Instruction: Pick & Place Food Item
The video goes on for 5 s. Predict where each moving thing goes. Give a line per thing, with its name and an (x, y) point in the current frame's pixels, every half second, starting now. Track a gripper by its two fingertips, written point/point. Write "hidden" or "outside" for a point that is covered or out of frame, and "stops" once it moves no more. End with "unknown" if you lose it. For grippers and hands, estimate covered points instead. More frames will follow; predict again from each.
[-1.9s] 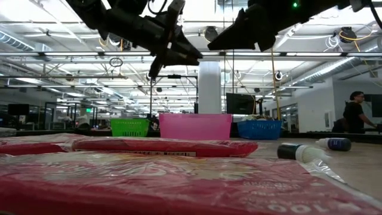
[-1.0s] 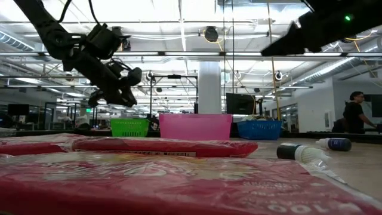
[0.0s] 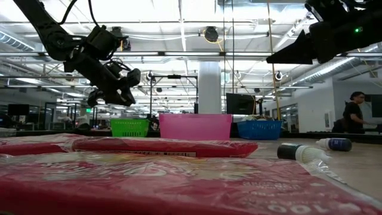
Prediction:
blue bottle with white cap: (334, 144) (334, 144) (334, 144) (330, 144) (325, 144) (303, 129) (261, 95) (241, 77) (236, 76) (230, 75) (228, 74)
robot's left gripper: (130, 104)/(135, 102) (127, 107)/(141, 100) (132, 107)/(146, 99) (132, 107)/(147, 99) (132, 107)/(146, 100) (140, 105)/(153, 95) (160, 89)/(169, 69) (169, 84)/(179, 60) (216, 82)/(227, 55) (231, 85)/(243, 59) (233, 79)/(238, 69)
robot's right gripper: (267, 60)/(269, 59) (273, 48)/(273, 49) (328, 92)/(323, 99) (342, 137)/(339, 138) (337, 154)/(332, 151) (316, 140)/(313, 138) (255, 92)/(254, 90) (235, 78)/(234, 76) (229, 79)/(228, 77) stops

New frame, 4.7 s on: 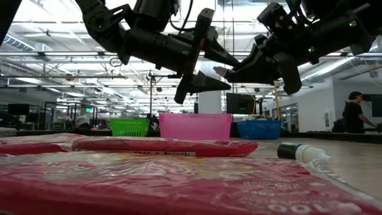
blue bottle with white cap: (228, 74) (228, 74) (214, 70) (174, 68) (130, 102) (127, 110) hidden hidden hidden hidden hidden
robot's left gripper: (231, 85)/(241, 66) (233, 78)/(237, 72) (226, 69)/(229, 63) (177, 69)/(180, 65) (129, 108)/(133, 107) (128, 113)/(132, 111) (125, 115)/(134, 111) (144, 90)/(154, 79) (155, 54)/(161, 38) (155, 51)/(161, 33) (155, 51)/(160, 33)
robot's right gripper: (229, 79)/(229, 77) (229, 80)/(229, 77) (228, 77)/(228, 74) (245, 65)/(245, 65) (257, 60)/(257, 60) (257, 60)/(257, 60) (257, 60)/(257, 61) (264, 53)/(260, 55) (334, 95)/(289, 99) (338, 172)/(276, 155) (304, 173)/(280, 166)

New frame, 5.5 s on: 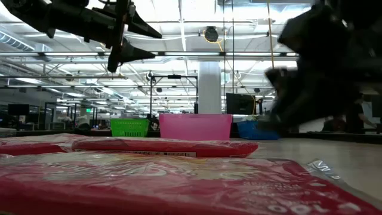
black bottle with white cap: (281, 124) (241, 68) (233, 60) (229, 56) (220, 52) (185, 60) (143, 87) (134, 96) hidden hidden hidden
robot's left gripper: (156, 55)/(162, 36) (189, 72)/(195, 50) (237, 67)/(245, 41) (240, 61)/(245, 44) (235, 54)/(237, 48) (192, 54)/(194, 51) (141, 95)/(144, 93) (136, 101)/(140, 99) (147, 97)/(151, 94) (159, 88)/(162, 83) (161, 86)/(164, 82)
robot's right gripper: (276, 131)/(270, 128) (236, 72)/(236, 69) (225, 61)/(225, 58) (226, 59)/(225, 56) (227, 55)/(228, 51) (250, 45)/(250, 46) (252, 48)/(254, 49) (252, 49)/(253, 49) (250, 35)/(248, 40) (279, 133)/(253, 120) (250, 162)/(228, 139)

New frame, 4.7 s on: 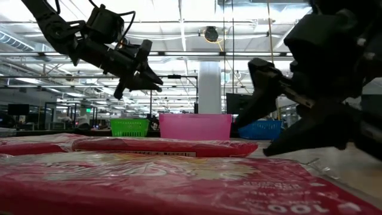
red popcorn packet: (165, 147) (163, 146) (175, 108) (188, 67) (199, 54) (212, 111) (203, 135) stops
pink plastic bin: (195, 127) (195, 127) (195, 127) (195, 127) (196, 127) (204, 128) stops
robot's left gripper: (160, 87)/(163, 83) (161, 86)/(165, 82) (162, 86)/(165, 82) (161, 86)/(165, 82) (162, 85)/(165, 81) (162, 85)/(165, 80) (162, 84)/(165, 80) (159, 83)/(159, 79) (94, 98)/(96, 95) (60, 116)/(70, 111) (47, 134)/(57, 134)
robot's right gripper: (265, 150)/(238, 126) (248, 162)/(230, 143) (226, 111)/(226, 111) outside (215, 15)/(215, 15) (208, 44)/(208, 44) (204, 46)/(204, 46) (203, 46)/(203, 46) (220, 46)/(221, 45) (240, 50)/(236, 54) (249, 42)/(242, 49)

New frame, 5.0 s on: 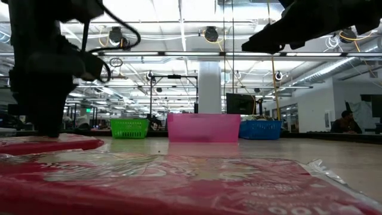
red popcorn packet: (45, 145) (48, 145) (83, 125) (141, 85) (178, 58) (178, 59) (178, 63) (181, 62) (188, 80) (196, 109) (197, 118)
robot's left gripper: (46, 136)/(56, 137) (66, 154)/(72, 155) (101, 135)/(101, 135) (172, 45)/(172, 45) (186, 33)/(186, 33) (185, 35)/(185, 35) (187, 34)/(188, 34) outside (171, 24)/(175, 16) (171, 32)/(176, 27) (169, 36)/(174, 31)
robot's right gripper: (250, 42)/(242, 48) (250, 41)/(242, 48) (247, 32)/(240, 41) (235, 27)/(233, 44) (212, 31)/(215, 47) (200, 34)/(202, 44) (202, 43)/(202, 43) (199, 46)/(199, 46) (208, 57)/(208, 57) (201, 88)/(201, 88) (202, 91)/(203, 90)

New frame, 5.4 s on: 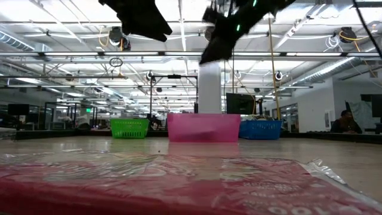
red popcorn packet: (170, 183) (170, 183) (170, 183) (190, 186) (202, 180) (148, 141) (160, 122) (171, 103) (173, 107) (167, 127) (161, 146)
robot's left gripper: (167, 39)/(172, 33) (139, 102)/(137, 92) (66, 157)/(78, 137) (73, 201)/(102, 173) (72, 206)/(75, 205) (127, 93)/(127, 93) (175, 7)/(175, 7) (179, 25)/(179, 25) (177, 38)/(177, 38) (148, 97)/(151, 93) (155, 115)/(148, 113)
robot's right gripper: (202, 65)/(204, 59) outside outside outside outside outside (245, 1)/(236, 15) (204, 29)/(198, 38) (196, 63)/(190, 68) (204, 69)/(197, 73) (208, 74)/(200, 78)

